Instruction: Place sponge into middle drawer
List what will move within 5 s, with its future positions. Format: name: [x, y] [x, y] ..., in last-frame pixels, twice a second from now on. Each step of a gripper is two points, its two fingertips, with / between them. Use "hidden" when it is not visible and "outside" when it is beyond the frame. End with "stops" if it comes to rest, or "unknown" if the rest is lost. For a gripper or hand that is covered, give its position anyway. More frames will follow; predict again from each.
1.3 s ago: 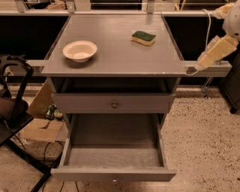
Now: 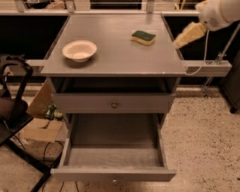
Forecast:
green and yellow sponge: [143, 38] [143, 38] [143, 38] [143, 38] [143, 38] [143, 38] [142, 38] [140, 38] [137, 38] [135, 36] [133, 33]
robot gripper: [175, 45]/[196, 7] [161, 41]/[181, 13] [160, 38]/[181, 11] [153, 40]/[173, 15] [143, 42]/[164, 21] [136, 45]/[155, 27] [134, 46]/[151, 30] [136, 46]/[148, 34] [138, 44]/[145, 38] [137, 42]/[143, 36] [136, 40]/[142, 33]

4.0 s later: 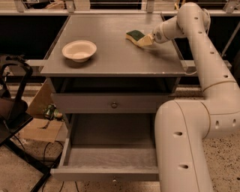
green and yellow sponge: [137, 38] [135, 36] [133, 33] [135, 28] [145, 15] [159, 5] [183, 0] [183, 0] hidden hidden [229, 4]
robot gripper: [138, 44]/[145, 38] [137, 42]/[143, 36] [136, 40]/[142, 33] [138, 34]/[144, 27] [149, 22]/[155, 14] [156, 14]/[162, 5] outside outside outside outside outside

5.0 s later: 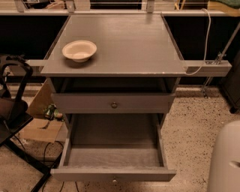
green and yellow sponge: [229, 4] [228, 3] [227, 2] [227, 1] [232, 9] hidden hidden [237, 52] [235, 71] [233, 100] [221, 117]

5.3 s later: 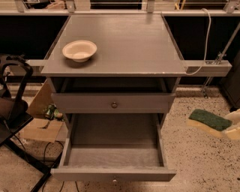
green and yellow sponge: [209, 123] [203, 120] [176, 127] [150, 134] [132, 135] [129, 139] [128, 140] [128, 140] [129, 141] [134, 155] [134, 155]
robot gripper: [223, 134]/[224, 119] [215, 131]/[216, 117] [187, 137]/[189, 123] [159, 143]/[161, 131] [138, 143]/[142, 132] [135, 145]/[139, 136] [134, 147]/[138, 138] [133, 147]/[138, 138] [133, 146]/[139, 136] [132, 151]/[146, 129] [135, 143]/[151, 121]

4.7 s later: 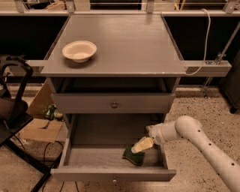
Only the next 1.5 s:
robot gripper: [133, 150]/[147, 128] [136, 140]/[153, 117] [133, 121]/[158, 98] [128, 107]/[160, 82]

